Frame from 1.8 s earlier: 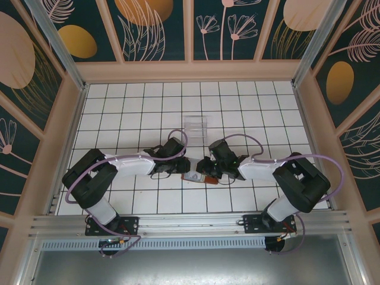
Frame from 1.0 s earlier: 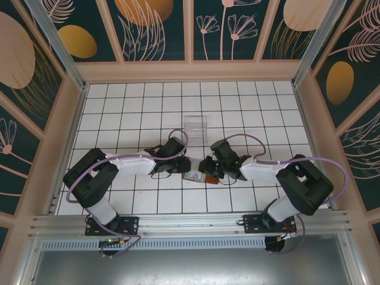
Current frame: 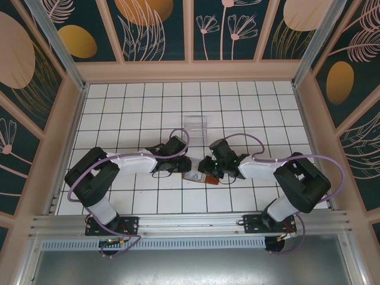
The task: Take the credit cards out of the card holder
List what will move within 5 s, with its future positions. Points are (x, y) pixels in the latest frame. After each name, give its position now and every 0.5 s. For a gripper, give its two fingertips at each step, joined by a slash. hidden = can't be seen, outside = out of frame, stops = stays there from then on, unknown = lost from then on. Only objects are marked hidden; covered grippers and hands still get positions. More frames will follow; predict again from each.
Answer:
white patterned credit card: (195, 170) (195, 170) (195, 170) (195, 169) (194, 168) (195, 168) (199, 169) (200, 169) (201, 169) (206, 167) (210, 162)
robot's left gripper: (187, 164)/(191, 163) (187, 163)/(192, 163) (187, 163)/(192, 163) (186, 163)/(191, 162) (185, 161)/(190, 161) (185, 161)/(190, 161) (185, 161)/(191, 161) (185, 162)/(191, 162) (186, 162)/(191, 162) (185, 162)/(192, 162) (179, 165)/(186, 165)
robot's right gripper: (199, 169)/(202, 170) (200, 169)/(203, 170) (200, 169)/(202, 170) (199, 169)/(200, 170) (197, 169)/(198, 169) (199, 170)/(199, 170) (203, 172)/(203, 172) (201, 172)/(203, 173) (203, 171)/(203, 171) (212, 169)/(212, 169) (212, 163)/(212, 163)

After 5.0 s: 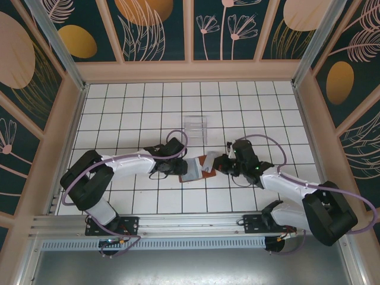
white patterned credit card: (210, 162) (208, 149) (205, 137) (201, 129) (197, 128) (195, 131) stops
robot's left gripper: (179, 165)/(187, 165) (172, 161)/(181, 162) (176, 163)/(184, 163) (182, 162)/(190, 162) (173, 155)/(181, 155) (165, 157)/(173, 156) (163, 157)/(172, 156) (163, 157)/(172, 156) (163, 157)/(172, 156) (163, 157)/(172, 156) (171, 160)/(179, 159)
robot's right gripper: (212, 163)/(212, 164) (211, 149)/(212, 149) (209, 136)/(209, 136) (206, 130)/(206, 130) (199, 127)/(199, 126) (199, 130)/(199, 129) (197, 135)/(197, 134) (197, 132)/(197, 128) (195, 129)/(195, 124) (195, 128)/(195, 123) (197, 128)/(198, 123)

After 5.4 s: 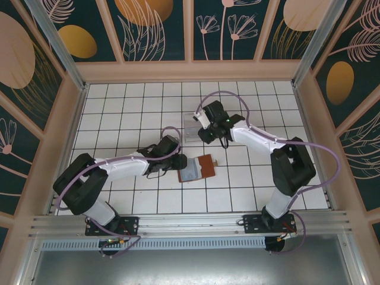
robot's left gripper: (178, 158)/(187, 157) (183, 156)/(191, 156) (169, 150)/(178, 148) (161, 150)/(170, 148) (161, 151)/(170, 149) (161, 151)/(170, 149) (161, 151)/(170, 150) (163, 151)/(172, 150) (167, 152)/(176, 151) (170, 151)/(179, 149) (171, 151)/(179, 150)
robot's right gripper: (201, 134)/(204, 132) (205, 140)/(209, 139) (190, 158)/(195, 159) (175, 164)/(181, 165) (176, 167)/(182, 168) (181, 168)/(188, 169) (186, 169)/(195, 168) (195, 168)/(204, 167) (202, 172)/(211, 170) (204, 171)/(213, 169) (209, 171)/(218, 170)

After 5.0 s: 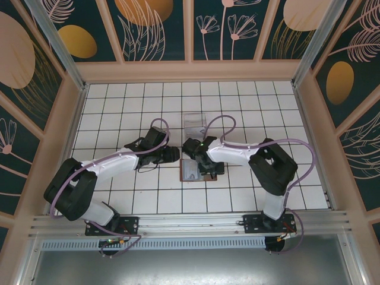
robot's left gripper: (171, 151)/(179, 150) (172, 152)/(180, 151) (177, 158)/(184, 157) (178, 160)/(185, 160) (179, 161)/(184, 161) (178, 161)/(184, 161) stops
robot's right gripper: (209, 172)/(218, 171) (205, 172)/(213, 173) (203, 169)/(210, 169) (195, 164)/(199, 164) (186, 165)/(189, 165) (187, 166)/(191, 166) stops

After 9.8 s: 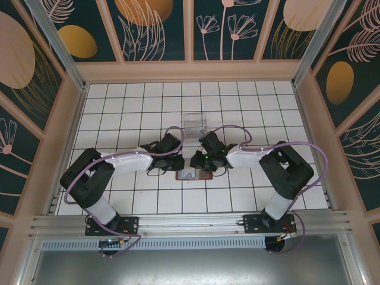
white patterned credit card: (188, 169) (187, 169) (188, 169) (191, 169) (195, 169) (199, 165) (204, 152) (204, 139) (199, 133) (196, 132) (194, 133)
robot's left gripper: (181, 161)/(184, 161) (182, 161)/(185, 161) (182, 161)/(185, 161) (183, 161)/(186, 161) (183, 161)/(186, 161) (183, 161)/(186, 161) (182, 163)/(186, 163) (178, 163)/(184, 163) (175, 158)/(182, 157) (169, 163)/(175, 163) (168, 161)/(175, 161)
robot's right gripper: (191, 165)/(195, 166) (191, 165)/(194, 166) (193, 167)/(193, 167) (196, 166)/(196, 167) (200, 166)/(200, 166) (203, 163)/(203, 164) (207, 150)/(207, 150) (208, 133)/(208, 133) (204, 130)/(204, 130) (197, 128)/(197, 128) (195, 131)/(195, 130)

